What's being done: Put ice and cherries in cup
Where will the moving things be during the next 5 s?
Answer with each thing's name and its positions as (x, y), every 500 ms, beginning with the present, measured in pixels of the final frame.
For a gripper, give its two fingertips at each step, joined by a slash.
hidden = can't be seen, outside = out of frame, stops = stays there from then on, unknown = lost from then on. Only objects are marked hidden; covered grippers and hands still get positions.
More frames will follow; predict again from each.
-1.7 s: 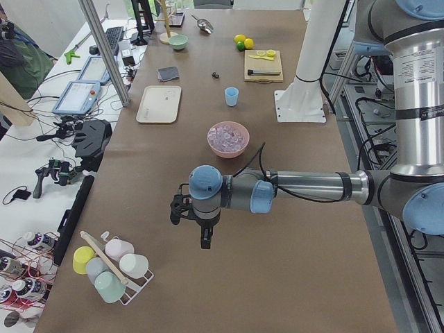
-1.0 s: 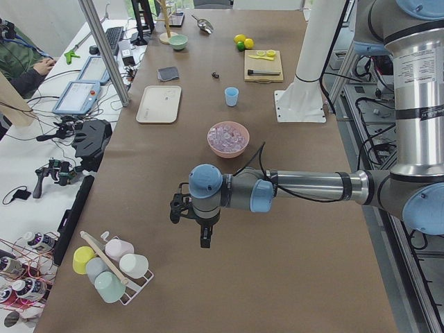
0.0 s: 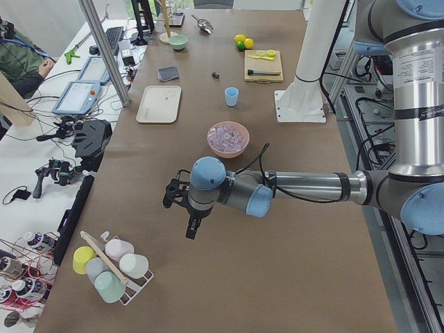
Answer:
robot's left gripper: (192, 233)/(200, 210) (185, 223)/(196, 201) (184, 199)/(197, 180) (196, 172)/(206, 154) (211, 150)/(218, 133) (214, 133)/(221, 118) (214, 135)/(220, 121) (216, 139)/(222, 126) stops
robot's right gripper: (224, 1)/outside (222, 0)/outside (220, 2)/outside (219, 6)/(219, 2) (218, 12)/(218, 8) stops

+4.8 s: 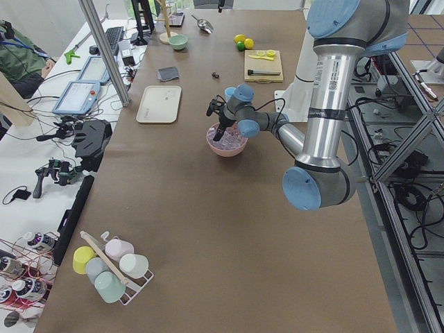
robot's left gripper: (215, 140)/(220, 127) (214, 139)/(220, 127) (215, 136)/(218, 130) (215, 135)/(217, 129) (216, 132)/(218, 126) (216, 123)/(219, 116) (217, 106)/(218, 99) (224, 94)/(225, 87) (229, 89)/(230, 83) (232, 91)/(232, 84) (232, 91)/(233, 83)

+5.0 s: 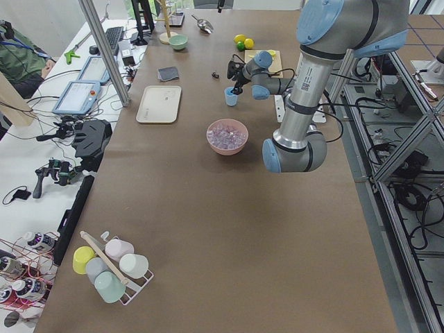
robot's left gripper: (232, 91)/(233, 83) (233, 92)/(234, 77) (226, 102)/(229, 87) (212, 126)/(216, 112) (210, 135)/(213, 126) (212, 135)/(216, 127) (214, 136)/(217, 127) (214, 136)/(217, 128) (214, 136)/(217, 129) stops

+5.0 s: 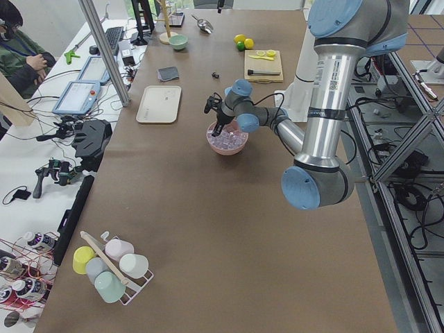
robot's left gripper: (214, 136)/(216, 131) (214, 133)/(214, 133) (214, 130)/(214, 130) (213, 134)/(214, 129) (212, 132)/(215, 126) (212, 133)/(215, 127) (212, 133)/(214, 128) (212, 130)/(214, 127) (213, 120)/(215, 116) (218, 99)/(218, 96) (228, 87)/(228, 83)

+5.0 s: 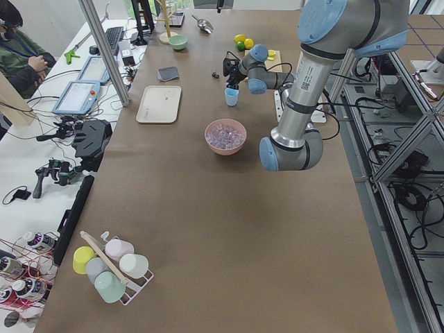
robot's left gripper: (228, 88)/(228, 84) (229, 85)/(229, 81) (231, 91)/(231, 76) (225, 94)/(227, 81) (212, 114)/(216, 101) (204, 153)/(211, 137) (204, 199)/(209, 179) (203, 205)/(208, 184) stops
robot's right gripper: (219, 14)/(218, 10) (219, 14)/(218, 10) (218, 14)/(218, 10) (212, 17)/(212, 14) (210, 36)/(211, 31) (219, 53)/(222, 48) (228, 66)/(231, 60) (223, 74)/(226, 69) (218, 73)/(220, 70) (216, 76)/(218, 73) (216, 76)/(218, 74)

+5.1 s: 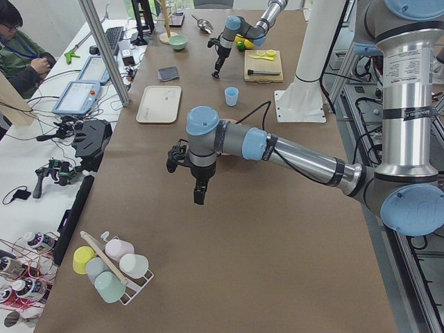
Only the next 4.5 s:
dark cherries: (215, 75) (215, 75) (215, 75) (215, 75) (215, 75) (215, 75) (214, 74) (219, 78) (225, 83) (232, 89)
robot's right gripper: (217, 75)/(218, 74) (217, 74)/(217, 74) (217, 74)/(217, 74) (216, 73)/(219, 71) (215, 74)/(220, 71) (216, 75)/(219, 73) (217, 74)/(217, 74) (217, 74)/(217, 74) (222, 78)/(222, 78) (236, 88)/(236, 88)

